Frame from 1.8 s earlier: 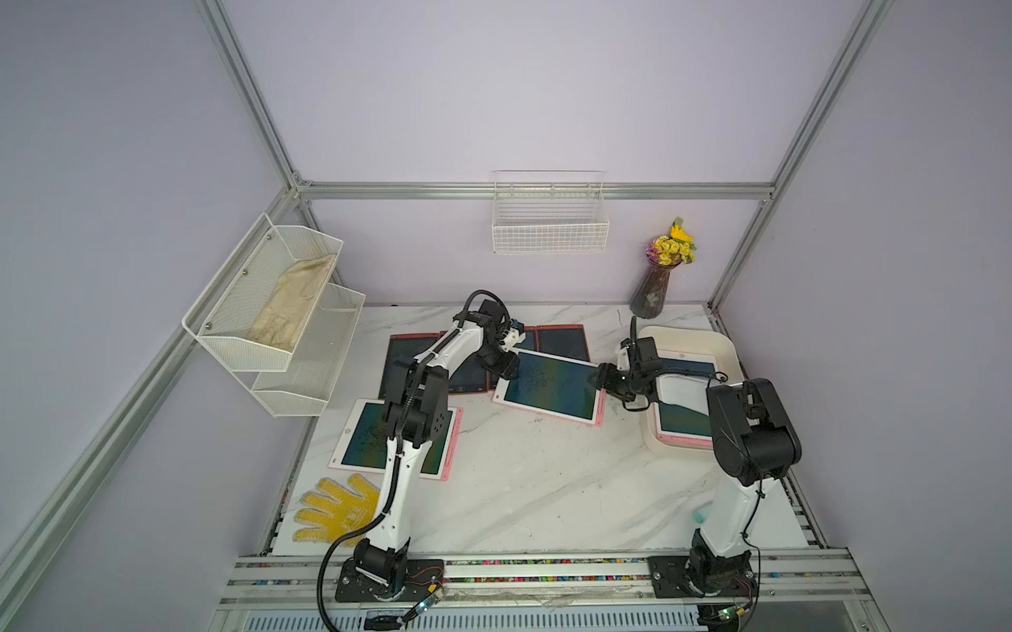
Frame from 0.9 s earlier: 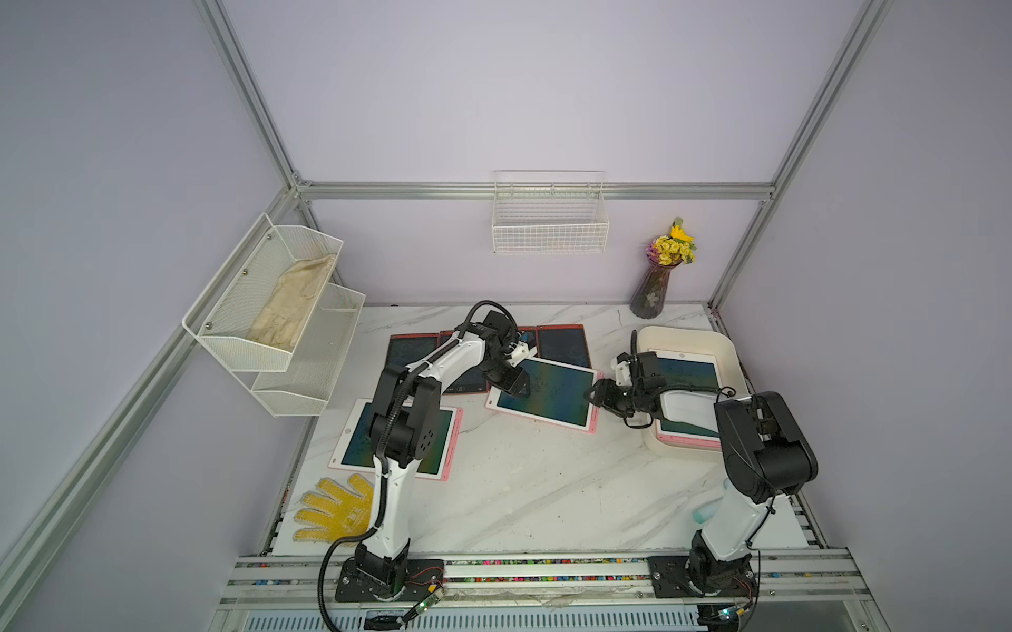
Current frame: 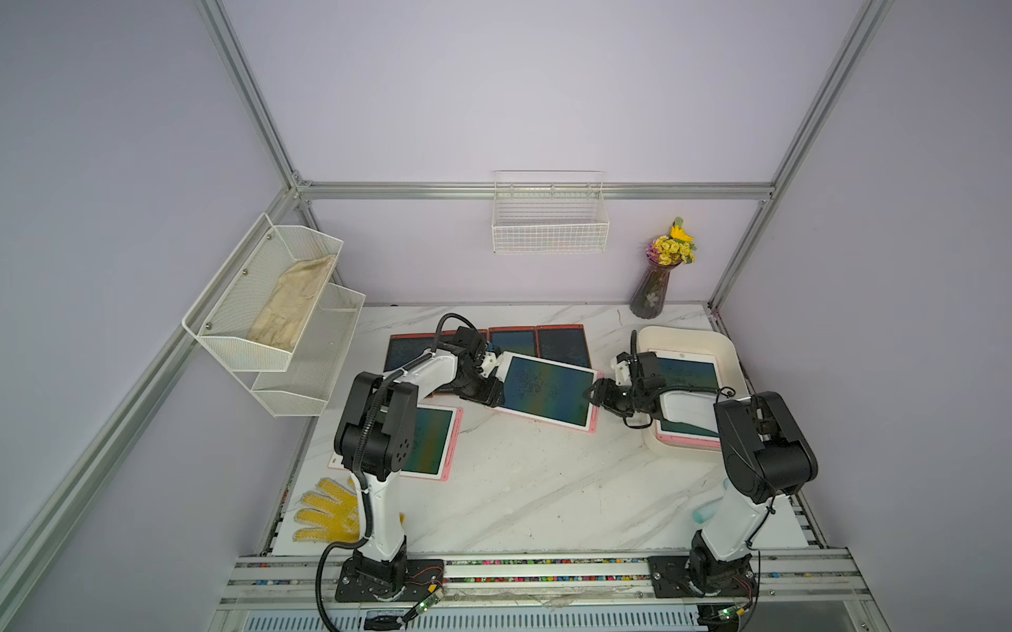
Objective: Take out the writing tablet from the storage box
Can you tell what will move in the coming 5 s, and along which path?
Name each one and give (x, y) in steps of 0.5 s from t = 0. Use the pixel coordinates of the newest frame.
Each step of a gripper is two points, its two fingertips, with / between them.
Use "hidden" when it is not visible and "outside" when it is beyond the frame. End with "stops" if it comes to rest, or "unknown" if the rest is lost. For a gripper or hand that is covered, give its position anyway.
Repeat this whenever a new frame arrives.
white and pink writing tablet: (544, 392) (544, 392) (541, 407) (536, 418) (528, 426) (520, 433) (515, 434) (510, 432) stops
robot's left gripper: (485, 398)/(504, 402) (489, 404)/(505, 407) (490, 418)/(505, 420) (480, 437)/(496, 439) (467, 449)/(487, 449) (461, 445)/(489, 444) (455, 446)/(490, 444) (455, 434)/(490, 433) (454, 428)/(490, 427) (481, 400)/(518, 409) (545, 376)/(579, 388)
robot's right gripper: (585, 395)/(601, 401) (584, 396)/(600, 402) (586, 403)/(598, 407) (578, 422)/(590, 426) (569, 434)/(582, 438) (561, 441)/(577, 445) (556, 436)/(575, 441) (550, 430)/(568, 433) (545, 427)/(563, 430) (574, 386)/(593, 391) (671, 340)/(691, 351)

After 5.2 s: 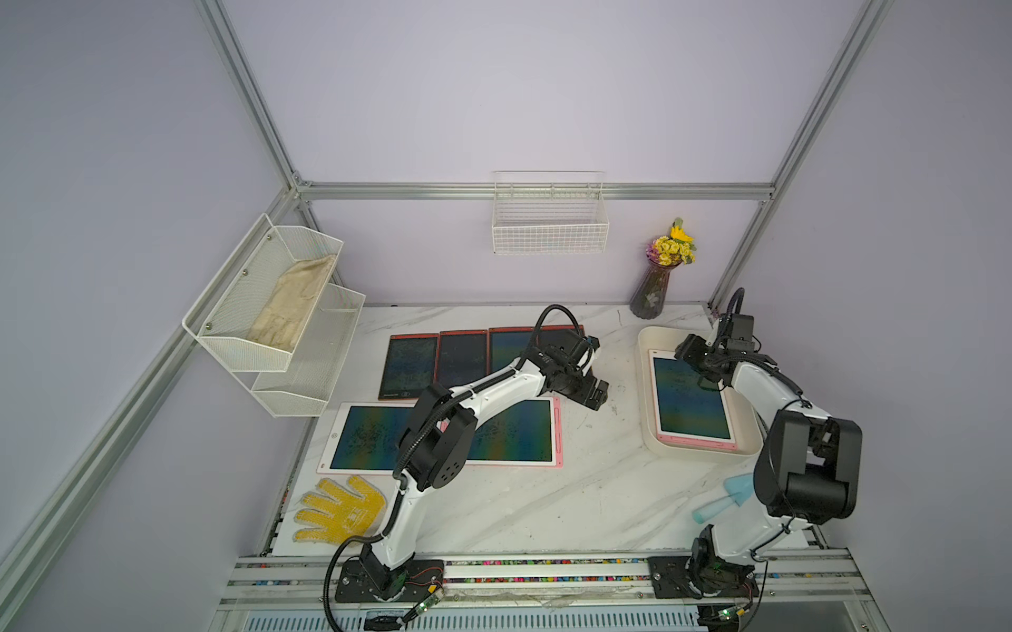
white and pink writing tablet: (689, 398) (689, 398) (689, 398) (689, 398) (683, 399) (676, 406) (669, 403) (664, 382) (659, 376) stops
cream storage box: (694, 390) (694, 390) (694, 390) (694, 390) (693, 391) (693, 402) (688, 397) (678, 382) stops
robot's left gripper: (573, 384)/(605, 397) (599, 395)/(628, 408) (611, 397)/(641, 408) (621, 396)/(651, 405) (633, 410)/(655, 415) (634, 411)/(641, 412) (632, 408)/(635, 409) stops
robot's right gripper: (679, 348)/(700, 361) (693, 357)/(720, 372) (701, 367)/(729, 382) (699, 371)/(727, 385) (695, 375)/(723, 391) (695, 386)/(724, 403) (685, 388)/(715, 405) (676, 359)/(702, 376) (678, 357)/(695, 367) (678, 355)/(691, 362) (675, 365)/(681, 369)

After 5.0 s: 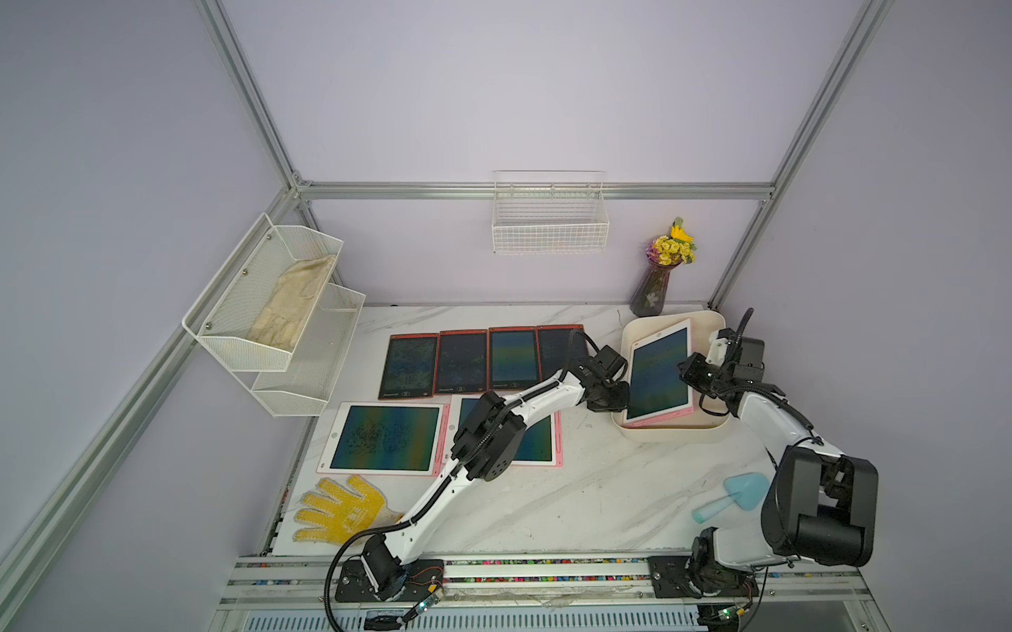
white and pink writing tablet: (658, 373) (663, 357) (687, 347) (697, 338) (683, 328) (653, 319) (629, 354) (620, 400) (613, 428) stops
cream storage box: (675, 376) (688, 373) (707, 379) stops
robot's left gripper: (626, 408)/(628, 408) (636, 407)/(649, 406) (660, 415)/(676, 416) (668, 422)/(687, 423) (666, 404)/(688, 408) (634, 396)/(659, 402) (560, 405)/(584, 407) (543, 406)/(568, 407) (544, 408)/(567, 408) (544, 414)/(568, 414) (545, 421)/(569, 422)
robot's right gripper: (675, 365)/(681, 369) (676, 344)/(677, 345) (703, 342)/(705, 343) (712, 323)/(714, 324) (715, 314)/(716, 315) (682, 297)/(684, 298) (643, 346)/(645, 347) (636, 387)/(637, 388) (631, 415)/(633, 416) stops

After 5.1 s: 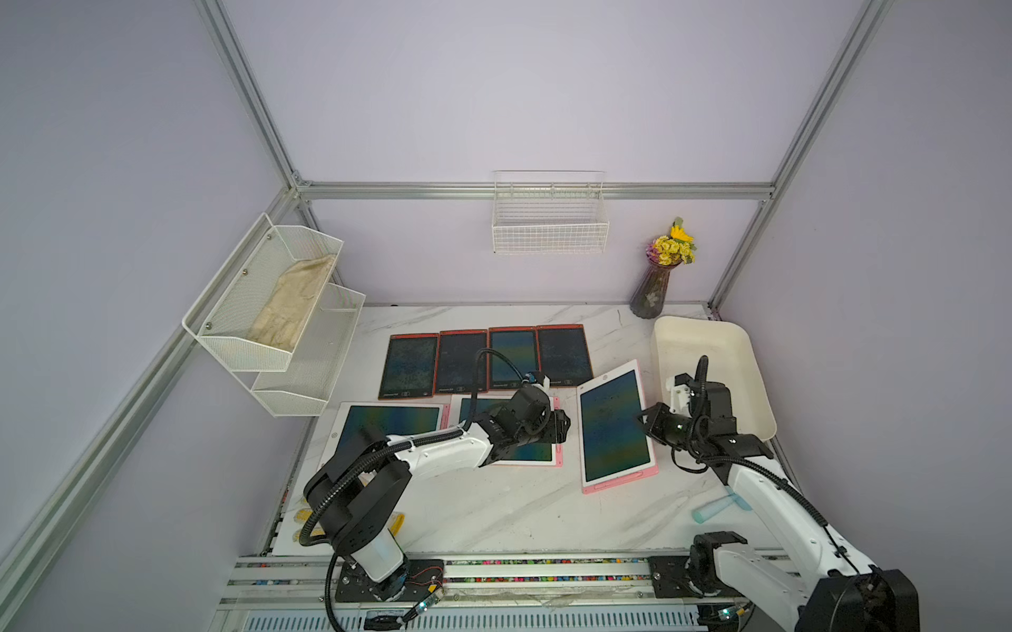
white and pink writing tablet: (615, 425) (612, 430) (606, 436) (604, 443) stops
robot's left gripper: (545, 422)/(569, 422) (547, 426)/(570, 427) (550, 426)/(573, 427) (556, 434)/(578, 434) (556, 437)/(579, 438) (521, 400)/(547, 398) (484, 411)/(512, 405) (460, 409)/(490, 402) (400, 399)/(443, 388) (380, 386)/(423, 380) (380, 392)/(420, 389)
robot's right gripper: (635, 416)/(638, 418) (634, 417)/(642, 422) (634, 418)/(645, 425) (635, 416)/(647, 424) (634, 417)/(647, 426) (628, 408)/(643, 416) (613, 393)/(627, 400) (620, 366)/(638, 373) (627, 313)/(657, 317) (639, 338)/(679, 335) (633, 346)/(672, 343)

